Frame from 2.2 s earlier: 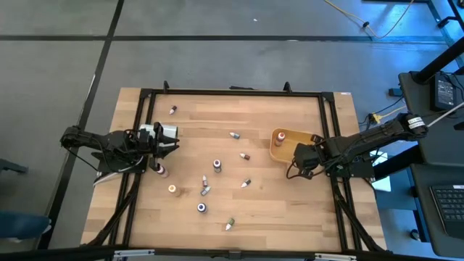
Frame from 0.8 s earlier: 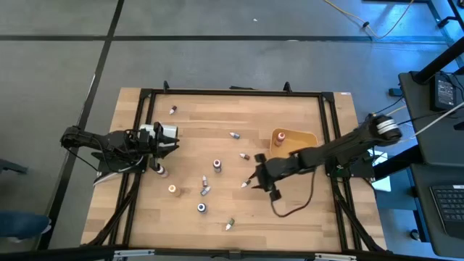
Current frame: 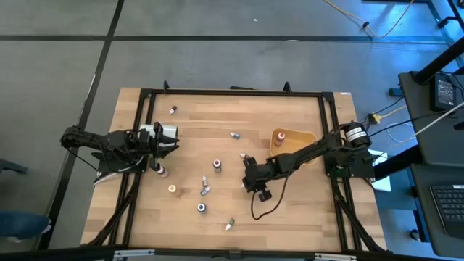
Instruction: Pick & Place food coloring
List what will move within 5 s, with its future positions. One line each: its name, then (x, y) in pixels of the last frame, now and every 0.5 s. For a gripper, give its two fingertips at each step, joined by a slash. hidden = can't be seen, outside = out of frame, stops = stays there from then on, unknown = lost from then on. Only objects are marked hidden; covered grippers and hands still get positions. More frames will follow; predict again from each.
small dark food coloring bottle: (246, 183) hidden hidden hidden hidden hidden hidden (299, 157) stops
robot's right gripper: (248, 187)/(246, 182) (260, 181)/(259, 177) (289, 159)/(290, 155) (303, 153)/(305, 150) (305, 156)/(307, 151) (297, 152)/(300, 147) (260, 158)/(261, 152) (247, 160)/(248, 153) stops

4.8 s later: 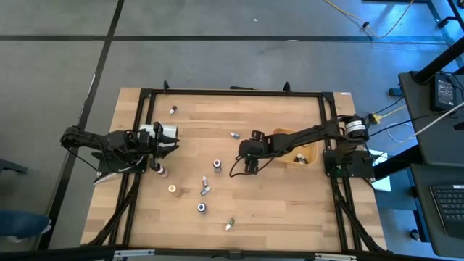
robot's right gripper: (245, 158)/(247, 149) (247, 161)/(247, 153) (246, 161)/(247, 156) (246, 161)/(246, 156) (246, 161)/(246, 157) (261, 165)/(261, 161) (296, 155)/(298, 151) (305, 152)/(307, 149) (305, 153)/(308, 150) (304, 154)/(308, 149) (273, 136)/(275, 129)

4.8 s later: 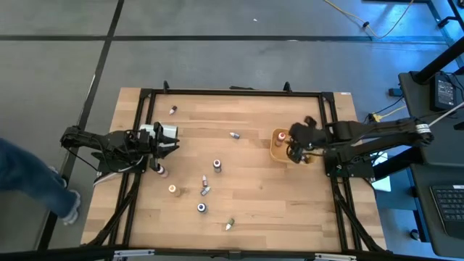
robot's right gripper: (285, 142)/(288, 135) (260, 129)/(262, 121) (238, 124)/(239, 117) (238, 133)/(239, 127) (235, 139)/(236, 128) (236, 140)/(238, 131) (237, 139)/(237, 136) (236, 140)/(236, 136) (241, 140)/(241, 137) (276, 157)/(276, 153) (306, 154)/(307, 151)

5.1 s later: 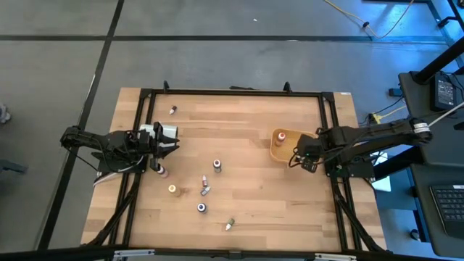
robot's left gripper: (180, 141)/(179, 146) (180, 141)/(179, 147) (180, 141)/(179, 146) (180, 141)/(179, 147) (179, 141)/(179, 146) (176, 135)/(176, 140) (173, 113)/(174, 117) (178, 77)/(182, 80) (184, 83)/(188, 85) (182, 94)/(187, 97) (172, 103)/(181, 107)
robot's right gripper: (307, 154)/(309, 151) (308, 153)/(309, 150) (309, 154)/(311, 151) (308, 154)/(311, 151) (307, 155)/(311, 150) (287, 147)/(290, 141) (274, 152)/(275, 145) (272, 151)/(273, 144) (273, 148)/(274, 141) stops

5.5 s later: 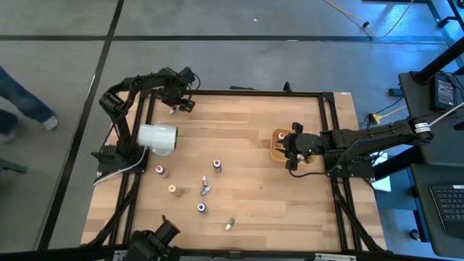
small black food coloring bottle: (173, 110) (173, 110) hidden hidden hidden hidden (251, 144) (254, 148) (257, 152) stops
robot's left gripper: (173, 107)/(181, 111) (171, 108)/(180, 111) (173, 109)/(181, 112) (173, 112)/(178, 114) (177, 110)/(179, 111) (213, 109)/(214, 112) (253, 142)/(253, 146) (259, 149)/(259, 154) stops
robot's right gripper: (276, 149)/(277, 143) (276, 149)/(277, 143) (276, 149)/(277, 143) (276, 149)/(277, 143) (276, 149)/(277, 143) (271, 147)/(272, 141) (264, 148)/(265, 140) (263, 158)/(261, 149) (256, 162)/(254, 149) (254, 159)/(253, 151) (254, 157)/(253, 153)

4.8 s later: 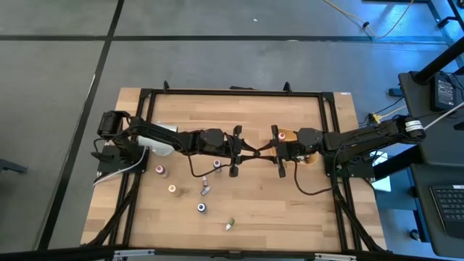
small black food coloring bottle: (257, 153) (263, 152) (272, 149) hidden hidden (288, 149) (286, 149) stops
purple bottle with white cap: (217, 166) (217, 166) (217, 166) (217, 166) (217, 166) (217, 166) hidden hidden hidden hidden (241, 156)
robot's left gripper: (259, 151)/(259, 156) (257, 147)/(257, 153) (251, 146)/(252, 153) (251, 148)/(251, 155) (247, 153)/(248, 160) (243, 155)/(243, 164) (232, 150)/(233, 163) (220, 156)/(222, 168) (217, 158)/(219, 167) (224, 158)/(224, 163) (245, 150)/(245, 156)
robot's right gripper: (254, 157)/(253, 153) (256, 153)/(256, 149) (280, 155)/(281, 151) (293, 154)/(295, 151) (295, 155)/(296, 152) stops

